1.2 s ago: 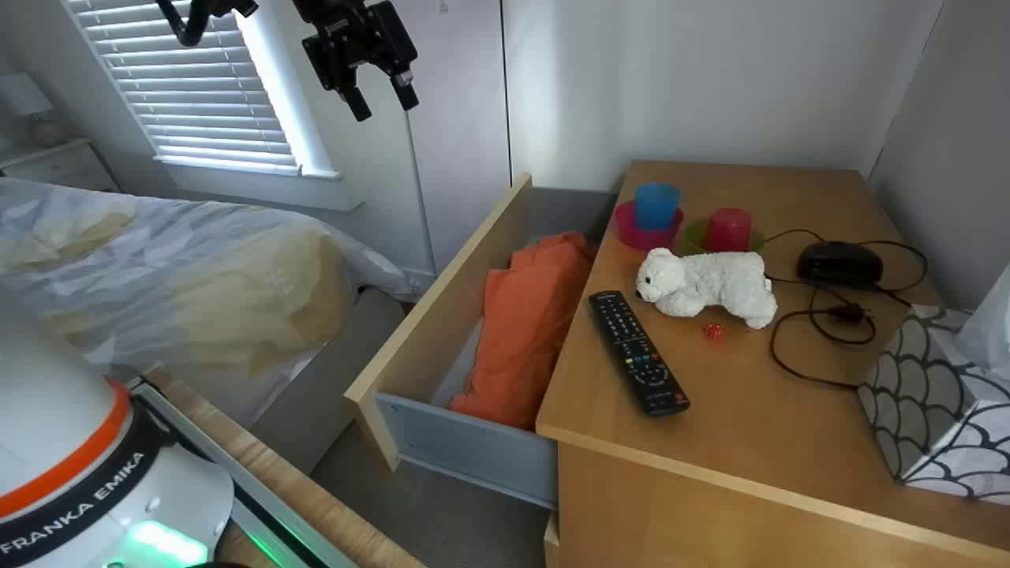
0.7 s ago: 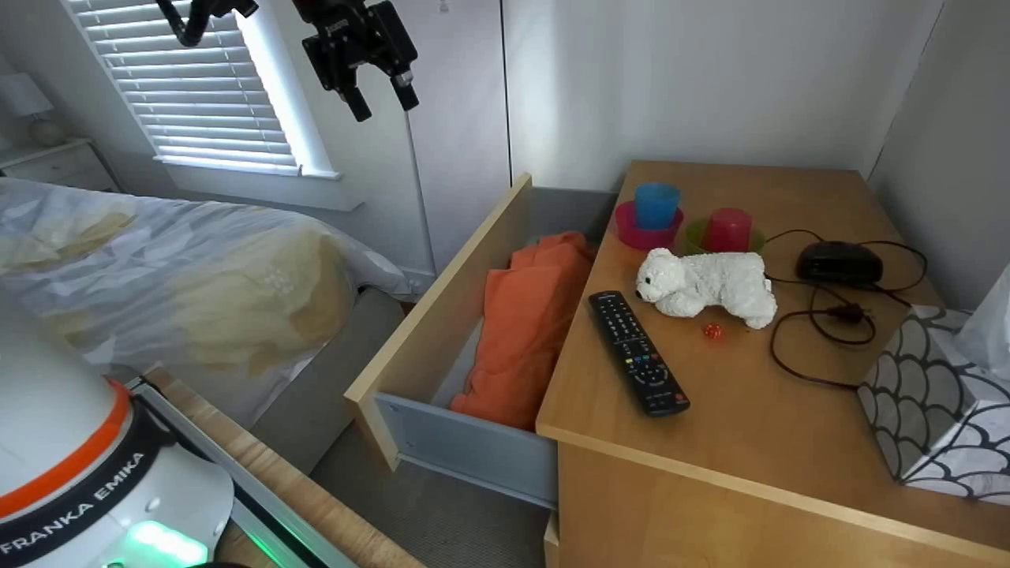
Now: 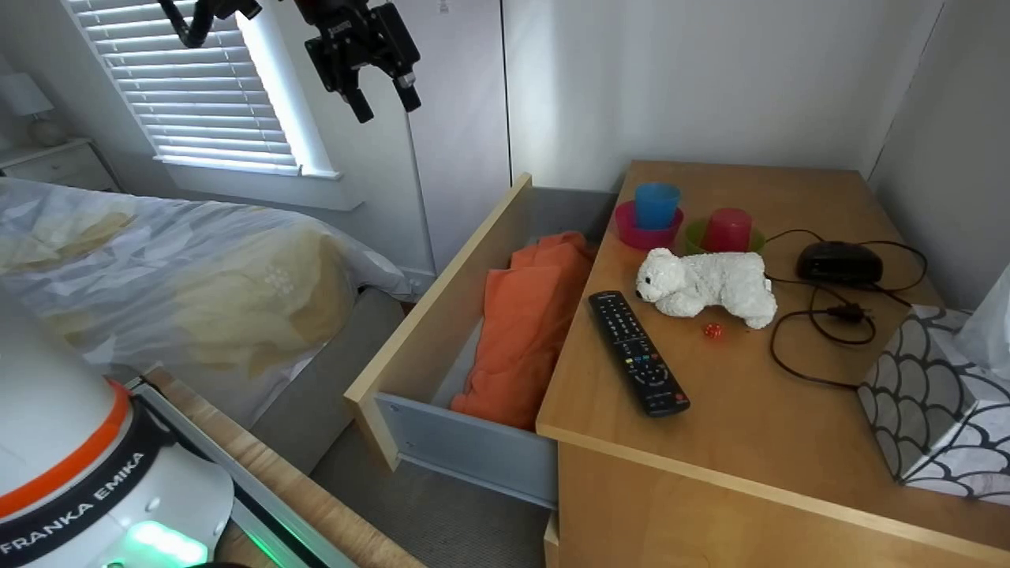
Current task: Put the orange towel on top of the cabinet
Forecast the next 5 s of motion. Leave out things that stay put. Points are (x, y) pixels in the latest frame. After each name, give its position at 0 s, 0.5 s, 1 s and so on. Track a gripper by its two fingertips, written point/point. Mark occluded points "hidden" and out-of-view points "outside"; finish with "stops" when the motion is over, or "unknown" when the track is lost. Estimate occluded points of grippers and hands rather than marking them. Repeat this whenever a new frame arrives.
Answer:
orange towel: (526, 330) (526, 330) (526, 330) (526, 330) (526, 330) (526, 330) (526, 330) (527, 331) (527, 329) (526, 319) (535, 242)
gripper: (415, 109)/(371, 121) (477, 173)/(433, 177) (530, 239)/(487, 235) (539, 272)/(498, 265) (543, 279)/(502, 271) (542, 321)/(505, 309) (553, 343)/(517, 330) (554, 351)/(522, 339) (542, 343)/(528, 339) (530, 309)/(521, 306) (520, 202)/(512, 200)

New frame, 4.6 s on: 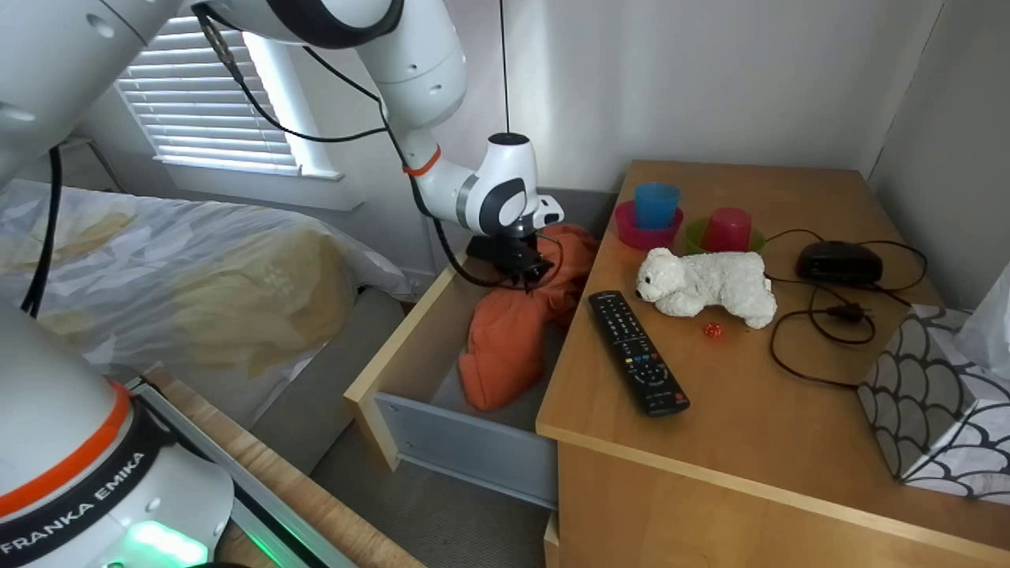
orange towel: (524, 311) (537, 225) (544, 141) (591, 75) (682, 69) (735, 82) (741, 124) (739, 166) stops
gripper: (527, 291)/(519, 289) (520, 179)/(511, 178) (524, 73)/(515, 72) outside outside outside (748, 25)/(730, 16) (738, 47)/(702, 27) (681, 85)/(647, 68) (620, 150)/(585, 138) (549, 188)/(512, 178)

